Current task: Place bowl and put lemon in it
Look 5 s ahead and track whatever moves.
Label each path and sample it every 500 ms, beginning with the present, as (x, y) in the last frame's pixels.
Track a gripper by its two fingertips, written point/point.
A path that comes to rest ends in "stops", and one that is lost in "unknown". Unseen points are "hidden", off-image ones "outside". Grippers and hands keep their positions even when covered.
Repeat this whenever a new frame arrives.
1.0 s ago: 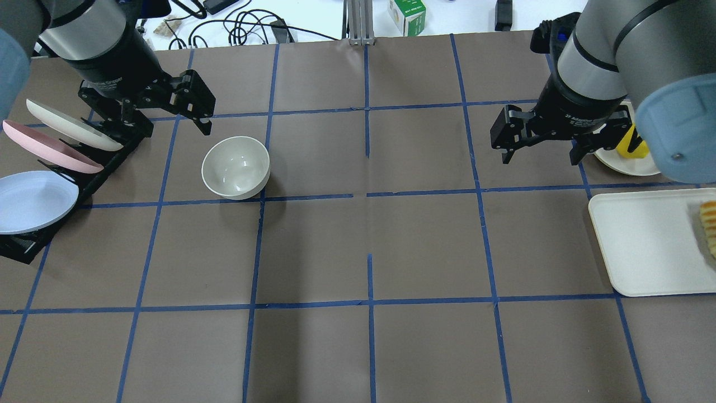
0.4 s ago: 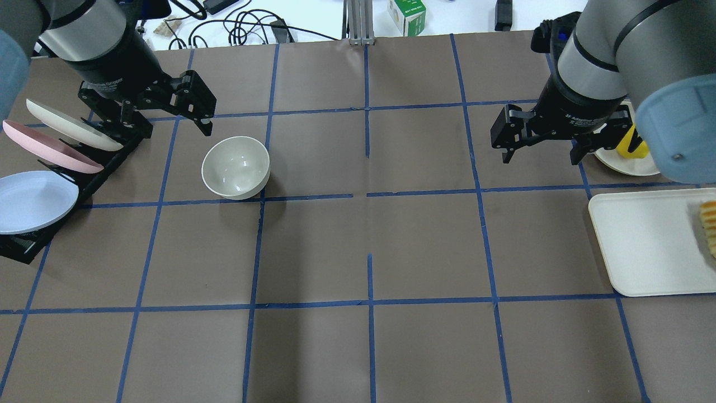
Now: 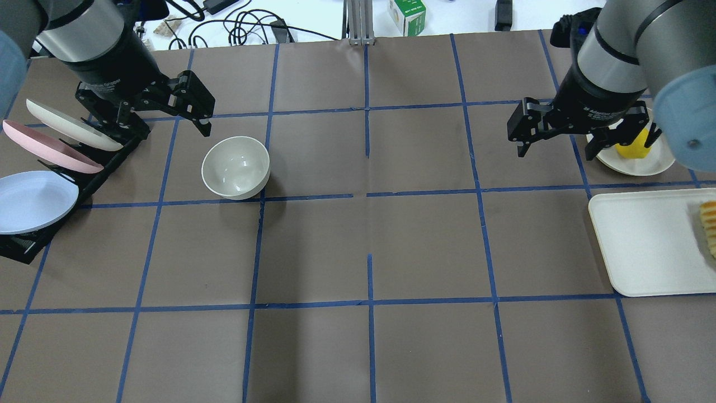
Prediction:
white bowl: (236, 168) (236, 168) (236, 168) (236, 168) (236, 168) (236, 168) (239, 170) (247, 164) (279, 158) (351, 171) (364, 178)
yellow lemon: (633, 142) (633, 142) (633, 142) (633, 142) (633, 142) (634, 144) (638, 142) (644, 129) (639, 115) (605, 110) (555, 114)
robot's left gripper: (152, 135)/(207, 132) (158, 137)/(212, 132) (177, 145)/(224, 140) (177, 155)/(220, 148) (184, 167)/(222, 163) (194, 179)/(228, 177) (213, 180)/(221, 180) (217, 171)/(217, 171) (254, 170)/(254, 170) (327, 186)/(327, 186) (337, 193)/(337, 193)
robot's right gripper: (523, 152)/(585, 156) (578, 144)/(637, 147) (624, 131)/(675, 128) (630, 129)/(675, 122) (620, 136)/(662, 130) (615, 144)/(653, 139) (620, 145)/(646, 141) (635, 130)/(664, 127) (620, 116)/(651, 113) (586, 111)/(619, 110) (538, 114)/(571, 116)

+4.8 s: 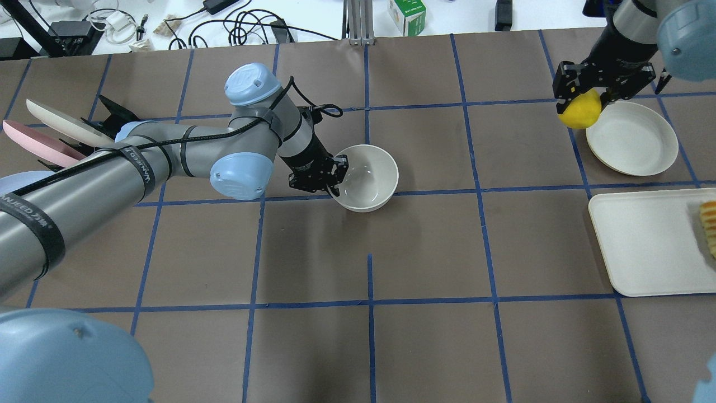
yellow lemon: (581, 110) (519, 120) (462, 136) (406, 152) (387, 163) (368, 175) (360, 183) stops
robot's left gripper: (336, 193)/(336, 193) (337, 193)/(337, 193) (290, 168)/(322, 158) (212, 140)/(258, 132) (170, 128)/(225, 124) (164, 129)/(220, 126) (162, 128)/(218, 127) stops
robot's right gripper: (560, 111)/(592, 112) (501, 122)/(533, 124) (441, 141)/(474, 143) (390, 154)/(420, 154) (356, 171)/(384, 171) (346, 179)/(372, 178) (348, 183)/(374, 181) (346, 182)/(380, 181) (360, 165)/(402, 163) (434, 128)/(484, 132) (486, 122)/(545, 127)

